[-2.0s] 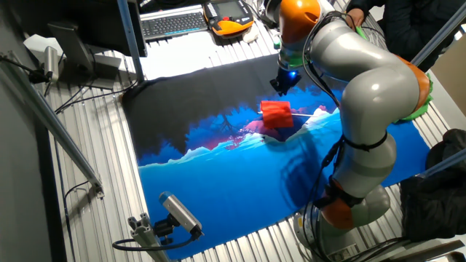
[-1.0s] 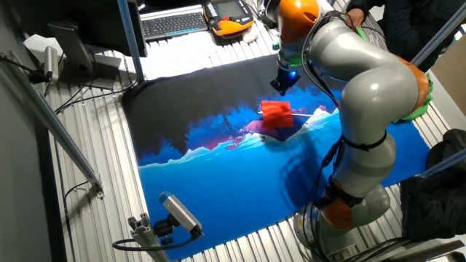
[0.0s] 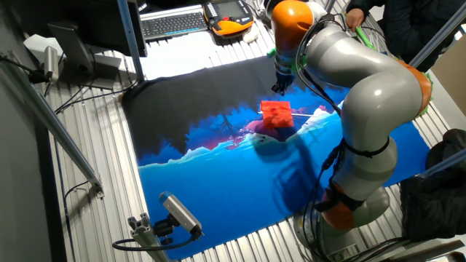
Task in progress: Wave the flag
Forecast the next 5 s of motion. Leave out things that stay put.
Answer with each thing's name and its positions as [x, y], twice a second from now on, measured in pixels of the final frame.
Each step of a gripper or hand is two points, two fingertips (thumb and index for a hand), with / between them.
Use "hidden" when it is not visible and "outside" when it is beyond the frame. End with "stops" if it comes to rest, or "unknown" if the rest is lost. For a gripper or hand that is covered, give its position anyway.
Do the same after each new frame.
red flag on white stick: [280, 114] [280, 114] [280, 114] [280, 114] [280, 114] [280, 114] [280, 114] [277, 119] [269, 116] [266, 115] [265, 116]
furled green flag on white stick: [375, 51] [375, 51] [375, 51] [375, 51] [368, 52] [353, 57] [333, 66] [319, 72] [318, 63] [322, 67] [325, 72]
human hand on the left: [358, 27]/[353, 31] [358, 27]/[353, 31] [358, 27]/[353, 31] [358, 27]/[353, 30] [356, 25]/[351, 28] [353, 25]/[346, 26] [349, 38]/[342, 39] [341, 39]/[335, 39] [341, 34]/[335, 34] stops
gripper: [282, 94]/[282, 94] [281, 94]/[281, 94] [282, 94]/[282, 94] [286, 96]/[286, 96] [297, 101]/[297, 101] [305, 103]/[305, 103] [302, 102]/[302, 102] [298, 103]/[298, 103] [295, 102]/[295, 102] [291, 99]/[291, 99] [287, 97]/[287, 97]

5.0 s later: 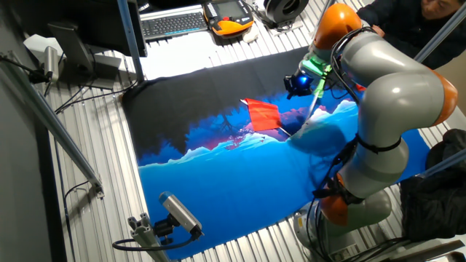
red flag on white stick: [265, 116] [265, 116] [265, 116] [265, 116] [265, 116] [265, 116] [265, 116] [265, 116] [263, 111] [258, 106] [258, 106]
furled green flag on white stick: [325, 72] [340, 56] [346, 48] [344, 48] [341, 48] [326, 56] [295, 62] [299, 64] [308, 52] [319, 38] [339, 33]
human hand on the left: [342, 33]/[336, 33] [352, 23]/[346, 24] [352, 23]/[346, 24] [351, 24]/[345, 26] [349, 25]/[344, 26] [347, 30]/[341, 31] [329, 47]/[323, 46] [331, 43]/[325, 42] [339, 31]/[332, 33] [347, 20]/[340, 24] [360, 9]/[352, 11]
gripper: [287, 97]/[287, 97] [282, 94]/[282, 94] [279, 94]/[279, 94] [279, 94]/[279, 94] [279, 95]/[279, 95] [279, 95]/[279, 95] [279, 95]/[280, 94] [278, 95]/[281, 94] [277, 96]/[279, 95] [275, 99]/[277, 98] [273, 104]/[275, 104]

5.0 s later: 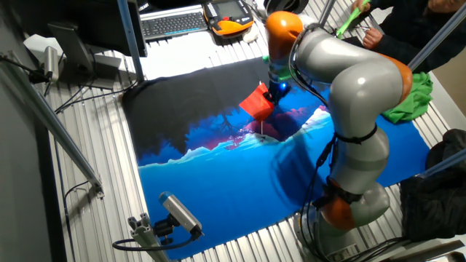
red flag on white stick: [258, 106] [258, 106] [258, 106] [258, 106] [258, 106] [258, 106] [258, 105] [258, 102] [260, 99] [262, 94] [266, 88]
furled green flag on white stick: [339, 33] [343, 36] [349, 36] [359, 37] [363, 39] stops
human hand on the left: [360, 9]/[352, 11] [360, 9]/[352, 12] [365, 14]/[358, 17] [369, 18]/[363, 21] stops
gripper: [273, 104]/[275, 104] [268, 112]/[274, 111] [263, 119]/[269, 118] [261, 122]/[267, 122] [259, 124]/[265, 126] [258, 126]/[264, 128] [260, 127]/[262, 127] [261, 125]/[262, 125] [264, 121]/[265, 121] [269, 114]/[270, 114] [274, 108]/[275, 109]

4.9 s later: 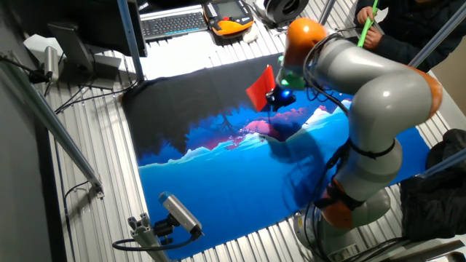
red flag on white stick: [264, 90] [273, 81] [274, 77] [272, 78] [271, 78] [270, 79] [271, 79] [270, 79] [263, 81] [258, 83] [255, 85]
gripper: [273, 109]/[274, 110] [282, 103]/[283, 103] [286, 100]/[287, 100] [285, 100]/[286, 100] [284, 99]/[285, 100] [285, 99]/[286, 99] [288, 100]/[289, 100] [289, 100]/[290, 100] [287, 99]/[288, 99] stops

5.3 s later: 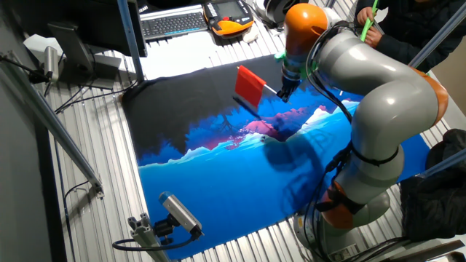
red flag on white stick: [253, 86] [256, 85] [261, 82] [267, 80] [275, 78] [282, 76] [291, 74] [302, 74] [308, 75] [306, 75] [300, 75]

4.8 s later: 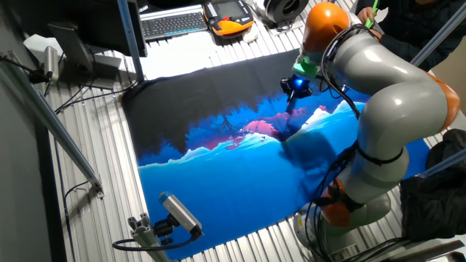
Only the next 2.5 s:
red flag on white stick: [303, 75] [295, 76] [285, 76] [277, 75] [272, 75] [264, 92]

